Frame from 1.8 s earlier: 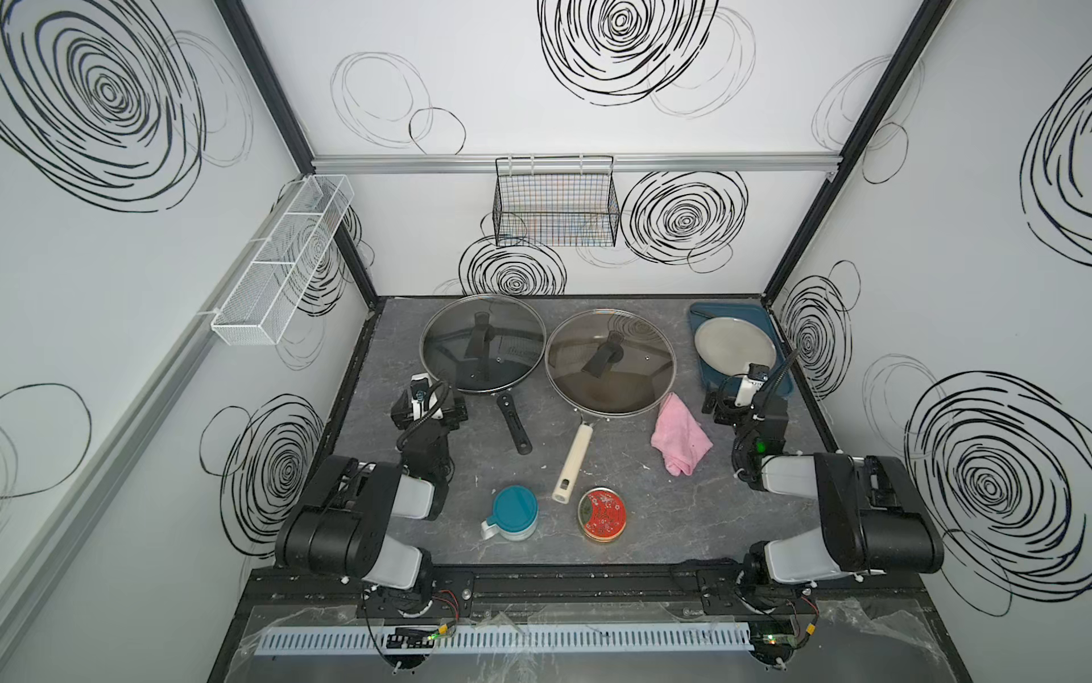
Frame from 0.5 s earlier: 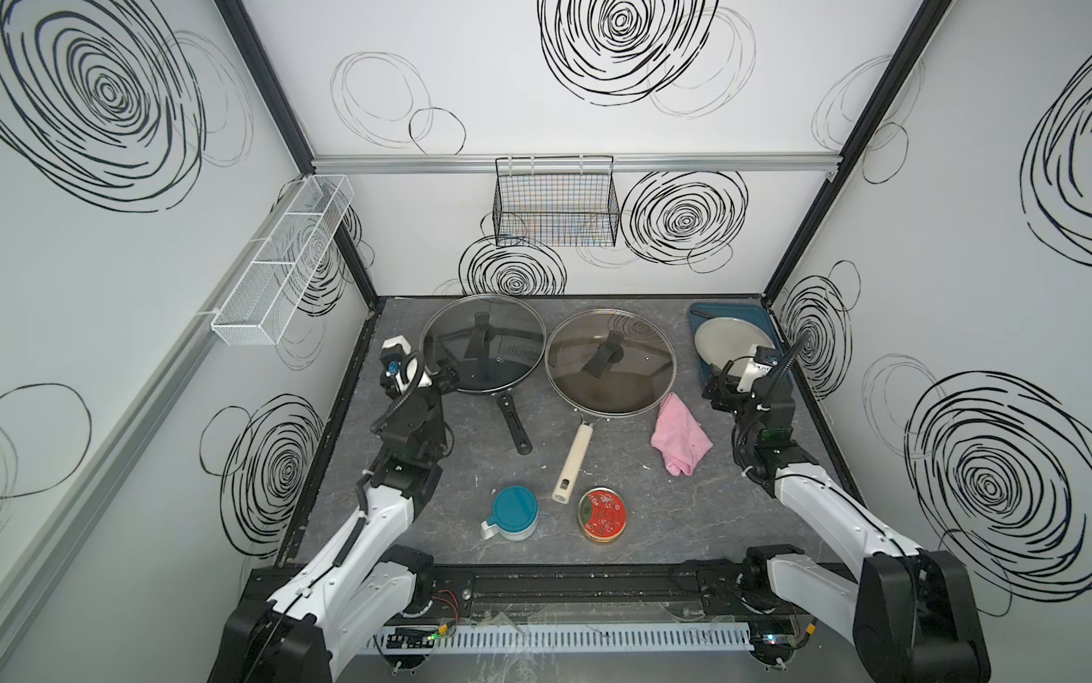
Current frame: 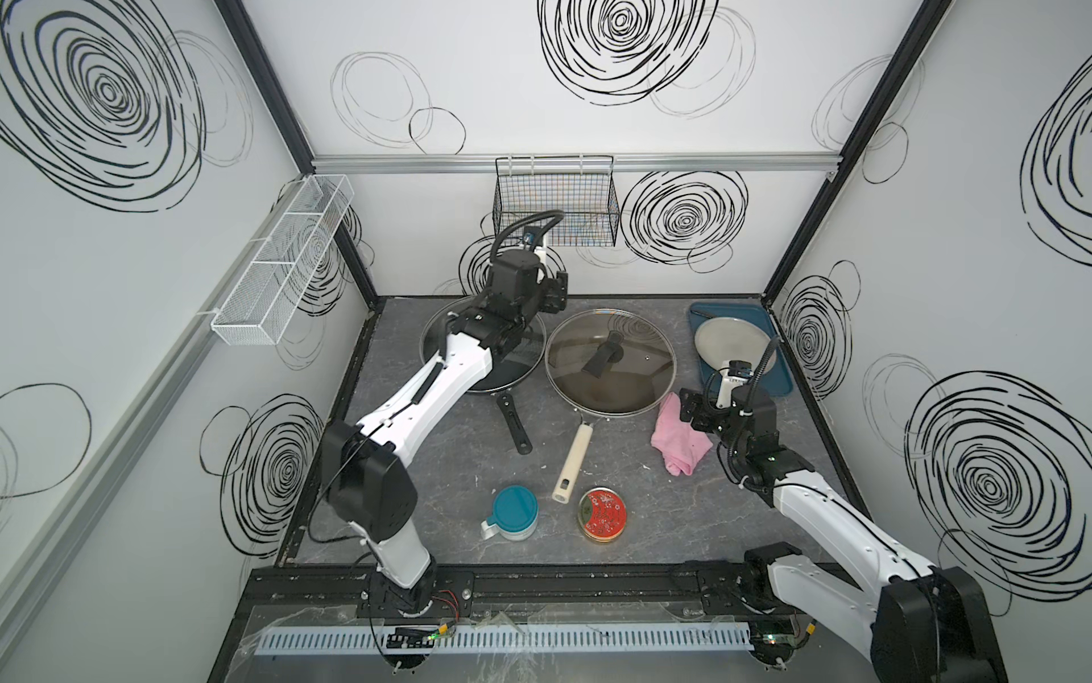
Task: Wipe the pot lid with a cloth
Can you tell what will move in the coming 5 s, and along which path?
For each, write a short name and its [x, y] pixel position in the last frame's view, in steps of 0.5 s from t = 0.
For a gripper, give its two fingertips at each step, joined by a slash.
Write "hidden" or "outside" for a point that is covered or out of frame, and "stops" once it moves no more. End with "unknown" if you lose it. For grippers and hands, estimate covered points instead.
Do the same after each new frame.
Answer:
pink cloth: [679, 435] [679, 435] [679, 435] [679, 435] [679, 435] [679, 435] [679, 435] [679, 435] [678, 434] [677, 434] [688, 413]
left gripper: [541, 285]/[561, 295] [595, 319]/[616, 330] [597, 341]/[618, 351] [597, 346]/[618, 356] [598, 348]/[617, 359] [603, 349]/[617, 358] [606, 349]/[618, 356] [606, 346]/[618, 353] [601, 338]/[612, 344] [590, 336]/[602, 343] [591, 333]/[602, 341]
right gripper: [677, 415]/[686, 393] [671, 427]/[679, 403] [672, 433]/[679, 409] [674, 437]/[680, 414] [674, 439]/[681, 417] [674, 439]/[681, 417] [673, 442]/[679, 420] [669, 449]/[677, 426] [671, 445]/[678, 428] [674, 439]/[679, 431] [690, 419]/[694, 412]

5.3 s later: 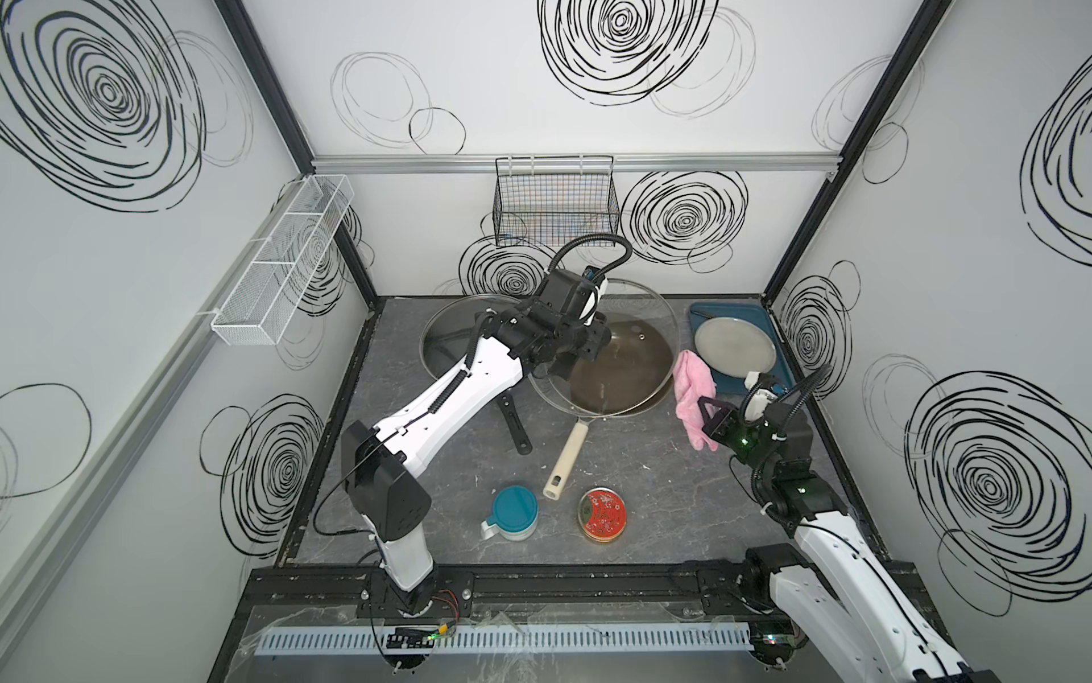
glass pot lid: [604, 347] [616, 341] [621, 341] [627, 336] [626, 323] [612, 307] [612, 319] [618, 318] [623, 324] [626, 334] [632, 326]
pink cloth: [694, 400] [665, 374] [655, 340] [635, 330] [619, 346] [629, 349] [651, 324] [631, 333] [632, 326] [647, 308] [629, 312]
left gripper: [592, 331]/[602, 340] [602, 323]/[611, 333] [607, 321]/[614, 331] [613, 316]/[620, 326] [610, 305]/[617, 315] [595, 290]/[602, 300] [595, 302]/[601, 312] [601, 302]/[608, 312] [606, 307]/[613, 317] [610, 314]/[617, 325] [617, 307]/[623, 318]
right gripper: [700, 406]/[703, 400] [672, 381]/[676, 374] [662, 347]/[665, 340] [637, 333]/[641, 326] [616, 342]/[619, 335] [635, 353]/[638, 346] [655, 328]/[659, 322] [631, 333]/[634, 326] [632, 326]/[636, 319] [651, 310]/[655, 304] [632, 311]/[635, 304]

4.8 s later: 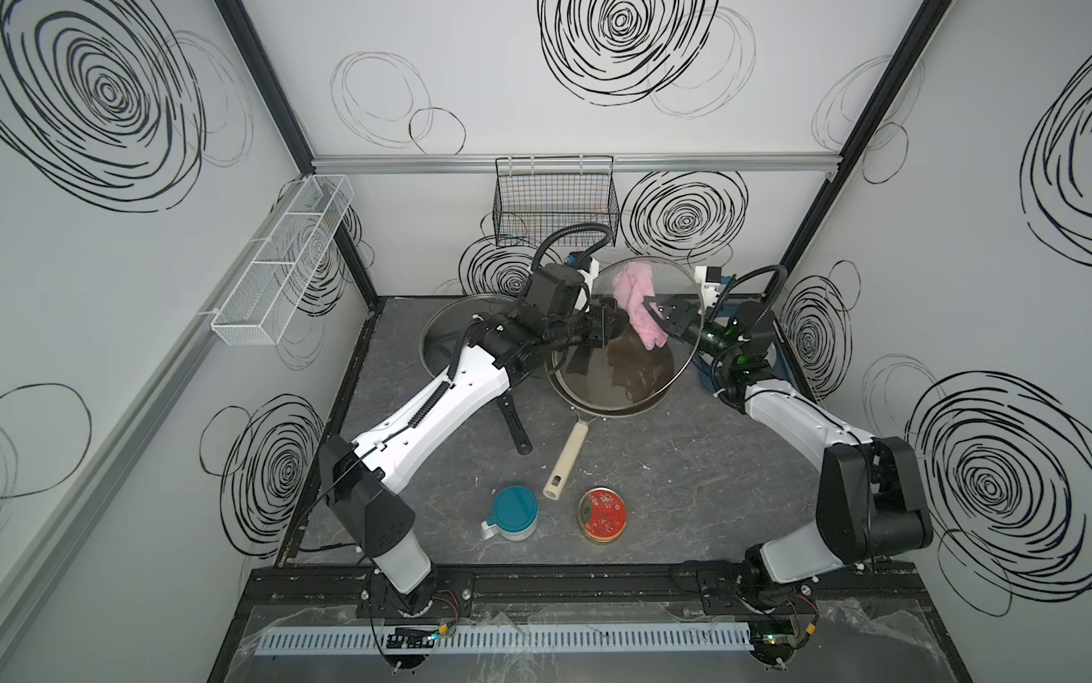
glass pot lid: [626, 335] [640, 314] [625, 295] [615, 291] [613, 307] [622, 322] [629, 308] [617, 293] [600, 287] [594, 296] [610, 315]
pink cloth: [638, 304] [614, 324] [606, 347] [620, 341] [650, 309] [631, 295] [606, 311] [598, 341] [615, 327] [640, 299] [629, 284]
left gripper: [613, 314]/[619, 324] [623, 297]/[630, 307] [606, 280]/[613, 290] [597, 277]/[604, 287] [594, 290]/[601, 300] [607, 303]/[613, 313] [612, 291]/[619, 301] [597, 279]/[604, 289] [580, 274]/[586, 284] [575, 283]/[582, 293] [591, 298]/[598, 308]
right gripper: [643, 306]/[647, 299] [614, 319]/[618, 312] [601, 341]/[604, 335] [622, 343]/[625, 336] [655, 313]/[659, 306] [634, 296]/[638, 290] [608, 310]/[611, 303] [593, 333]/[596, 326] [618, 328]/[621, 321] [646, 302]/[650, 296] [634, 286]/[637, 279]

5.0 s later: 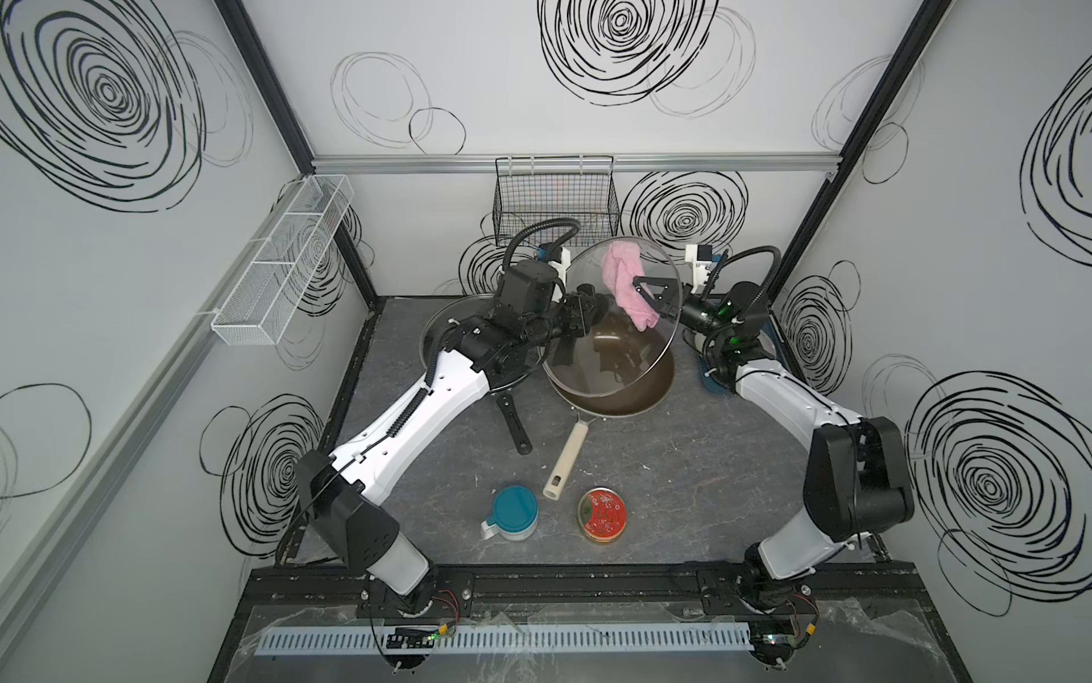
glass pot lid: [611, 316] [617, 303] [618, 297] [593, 285] [580, 284] [585, 295] [594, 307] [601, 315] [602, 307] [593, 301] [579, 310]
pink cloth: [628, 283] [607, 296] [592, 318] [585, 331] [593, 330] [607, 307] [614, 290] [587, 312] [584, 336] [585, 353] [602, 357]
left gripper: [592, 299]/[599, 309] [599, 287]/[606, 297] [598, 281]/[604, 291] [574, 271]/[581, 281] [561, 271]/[568, 281] [566, 281]/[573, 291] [575, 292]/[582, 302] [584, 298]/[590, 309] [584, 291]/[590, 301] [574, 286]/[581, 296] [561, 295]/[568, 305]
right gripper: [633, 285]/[636, 278] [610, 295]/[613, 288] [591, 312]/[595, 306] [587, 330]/[591, 323] [596, 330]/[600, 323] [611, 307]/[614, 301] [617, 289]/[620, 283] [588, 310]/[592, 304] [580, 331]/[583, 324] [582, 349]/[586, 342] [605, 357]/[608, 350]

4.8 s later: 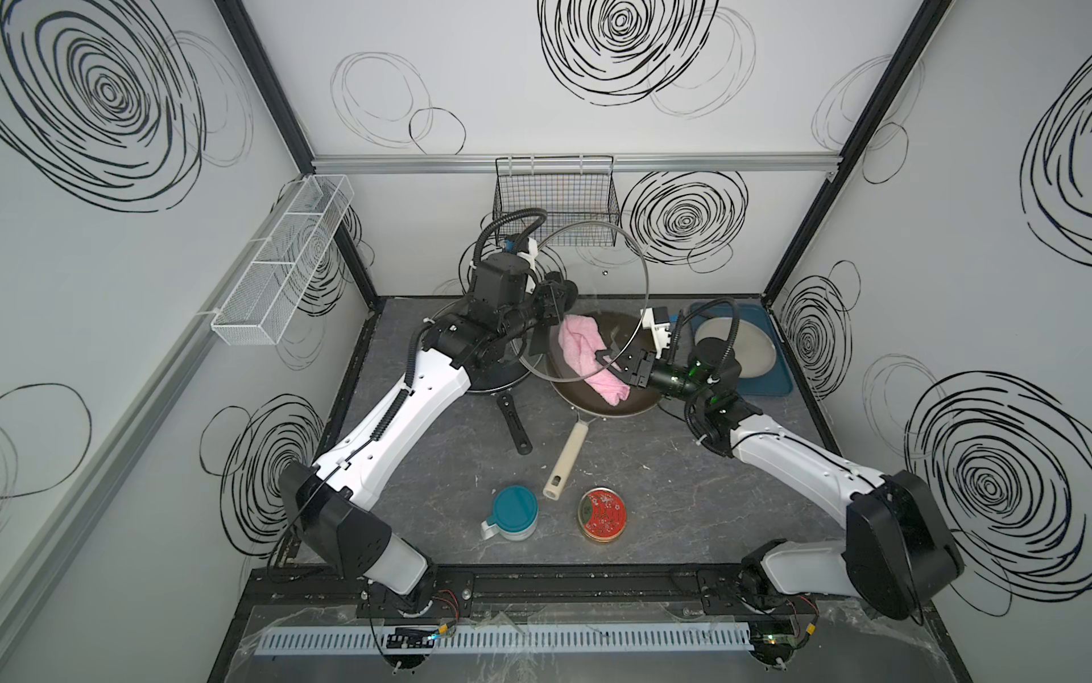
glass pot lid: [580, 302] [579, 322] [577, 343] [579, 352] [578, 359] [578, 367] [582, 381] [585, 395] [585, 396] [584, 376] [582, 357]
pink cloth: [590, 359] [620, 355] [649, 351] [628, 364] [618, 364] [621, 353] [618, 340] [596, 336] [575, 346] [588, 363] [601, 380]
left gripper: [561, 287]/[568, 297] [561, 308]/[568, 318] [561, 329]/[568, 339] [564, 338]/[571, 349] [563, 345]/[570, 355] [563, 353]/[570, 364] [569, 367]/[575, 377] [573, 379]/[578, 389] [573, 381]/[578, 391] [570, 362]/[576, 372] [567, 343]/[574, 353]
right gripper: [594, 359]/[597, 352] [621, 355]/[624, 348] [648, 351]/[652, 344] [629, 362]/[632, 356] [622, 364]/[625, 357] [627, 355]/[630, 348] [622, 338]/[625, 332] [598, 331]/[602, 325] [580, 343]/[583, 336] [592, 362]/[596, 355] [605, 381]/[608, 374]

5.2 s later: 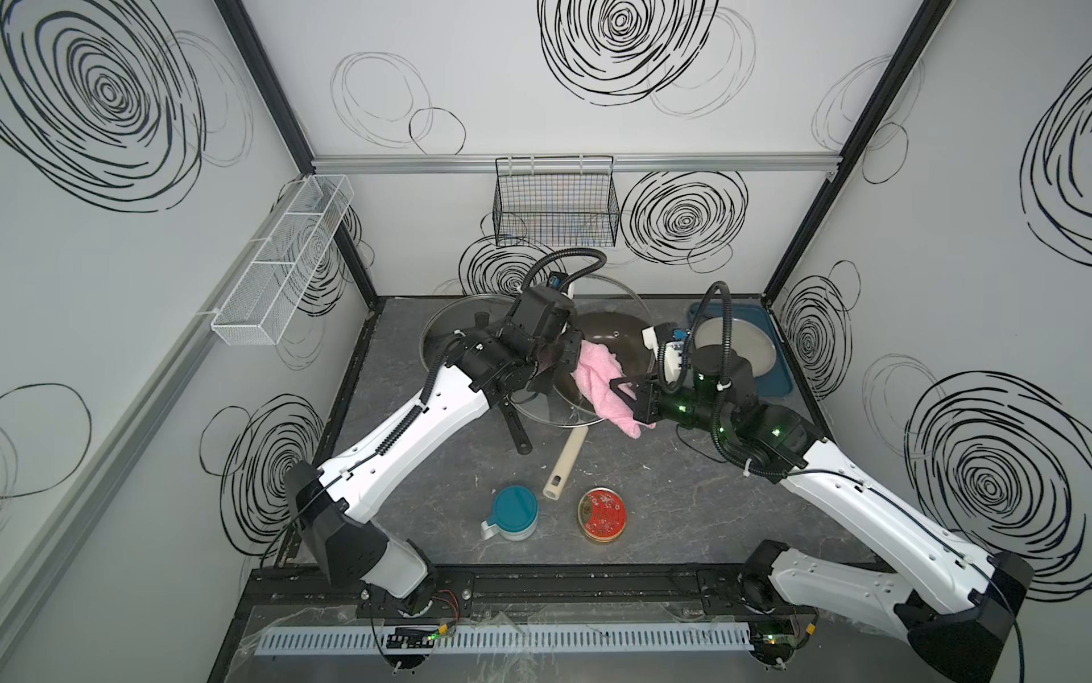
glass pot lid: [582, 350] [583, 344] [583, 339] [584, 336] [580, 341] [582, 360] [588, 380] [591, 391] [590, 398] [587, 392] [585, 368]
pink cloth: [606, 386] [587, 392] [569, 399] [570, 401] [603, 378] [626, 347] [614, 333] [596, 331] [589, 336] [598, 348] [624, 370]
left gripper: [567, 336]/[573, 347] [568, 331]/[575, 342] [569, 326]/[576, 337] [570, 324]/[577, 335] [566, 330]/[573, 340] [568, 347]/[575, 358] [576, 365]/[582, 375] [579, 376]/[585, 386] [578, 382]/[584, 393] [575, 377]/[581, 387] [572, 353]/[579, 363]
right gripper: [609, 388]/[613, 381] [589, 389]/[592, 382] [568, 390]/[571, 384] [569, 392]/[572, 385] [606, 375]/[609, 368] [630, 347]/[634, 340] [617, 331]/[620, 324] [599, 329]/[602, 322] [592, 334]/[595, 327] [601, 347]/[604, 340] [628, 368]/[631, 361]

